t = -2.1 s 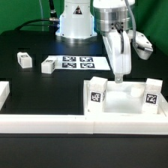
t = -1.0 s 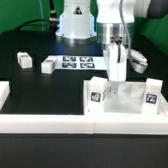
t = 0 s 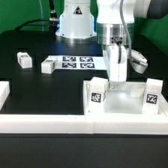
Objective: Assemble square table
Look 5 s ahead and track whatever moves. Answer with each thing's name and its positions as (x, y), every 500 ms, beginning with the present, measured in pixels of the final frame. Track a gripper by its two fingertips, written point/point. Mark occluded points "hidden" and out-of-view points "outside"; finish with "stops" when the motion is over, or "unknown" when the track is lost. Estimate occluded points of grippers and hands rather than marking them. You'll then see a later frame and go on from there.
white square tabletop: (125, 102) (116, 99) (107, 97) (100, 95) (92, 93) (96, 91) (85, 89) (78, 88) (114, 94) (116, 97) (115, 98)
white table leg: (98, 95) (94, 94) (100, 92) (113, 89) (122, 83) (132, 78) (119, 70) (107, 67) hidden hidden (137, 73)
white table leg: (153, 96) (146, 91) (140, 84) (134, 76) (116, 68) (104, 64) hidden (61, 60) (87, 67) (92, 69) (93, 70)
gripper: (113, 88)/(114, 89) (111, 88)/(111, 88) (86, 85)/(87, 85) (73, 85)/(74, 85) (61, 88)/(64, 88) (67, 94)/(69, 94) (71, 95)/(72, 94) (79, 97)/(79, 96) (122, 106)/(121, 105) (117, 108)/(117, 107) (117, 111)/(116, 104)

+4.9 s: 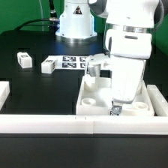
gripper: (117, 110)/(116, 105) (117, 114)/(116, 102) (117, 114)/(115, 102) (91, 82)/(96, 74) (82, 82)/(96, 75) (32, 76)/(60, 74) (31, 74)/(61, 75) (31, 70)/(56, 74) (32, 65)/(56, 68) (34, 62)/(55, 66) (36, 65)/(56, 68)

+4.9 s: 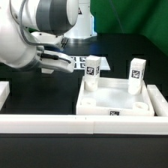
white table leg: (50, 65) hidden (50, 65) (50, 65) (50, 65) (50, 65) (48, 58) (49, 53) (55, 44) (73, 47) (93, 53)
gripper: (36, 66)/(56, 69) (36, 71)/(58, 73) (38, 67)/(59, 68) (40, 62)/(60, 63) (44, 64)/(55, 65) (46, 64)/(54, 64) (43, 56)/(52, 55) (43, 54)/(53, 53) (51, 40)/(64, 39) (71, 49)/(83, 48) (111, 55)/(124, 55)

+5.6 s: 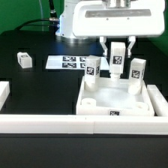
white table leg: (117, 60) (136, 65) (143, 70) (146, 79) (147, 84) (146, 88) stops
gripper: (111, 57)/(124, 56) (138, 64)/(152, 64) (136, 66)/(150, 66) (141, 75)/(154, 75) (139, 80)/(153, 80) (137, 85)/(151, 85) (139, 86)/(154, 86) (131, 86)/(162, 86) (131, 84)/(161, 84) (132, 83)/(163, 83) (137, 86)/(158, 87)

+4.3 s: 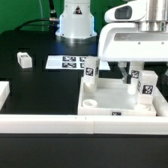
white square tabletop: (116, 99) (116, 99) (116, 99) (120, 100) (125, 102) stops
white table leg: (136, 73) (136, 73) (136, 73) (138, 74) (141, 76) stops
white table leg: (92, 71) (92, 71) (92, 71) (93, 73) (95, 75) stops
white table leg: (147, 89) (147, 89) (146, 89) (149, 91) (153, 93) (152, 93) (152, 93) (152, 93) (153, 94) (154, 94) (155, 94)
gripper: (132, 82)/(164, 81) (132, 86)/(163, 86) (140, 85)/(155, 87) (141, 85)/(152, 90) (146, 86)/(151, 92) (149, 84)/outside (144, 86)/outside (140, 88)/outside (147, 88)/(162, 90) (154, 87)/(161, 92) (152, 85)/(164, 94)

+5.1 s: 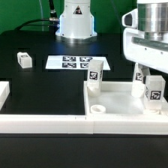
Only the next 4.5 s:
gripper: (150, 85)/outside (145, 87)/outside (143, 88)/outside (150, 88)/(164, 91) (157, 88)/(162, 93) (154, 88)/(166, 94) (144, 90)/outside (144, 90)/outside (150, 90)/(165, 92) (155, 90)/(160, 95)

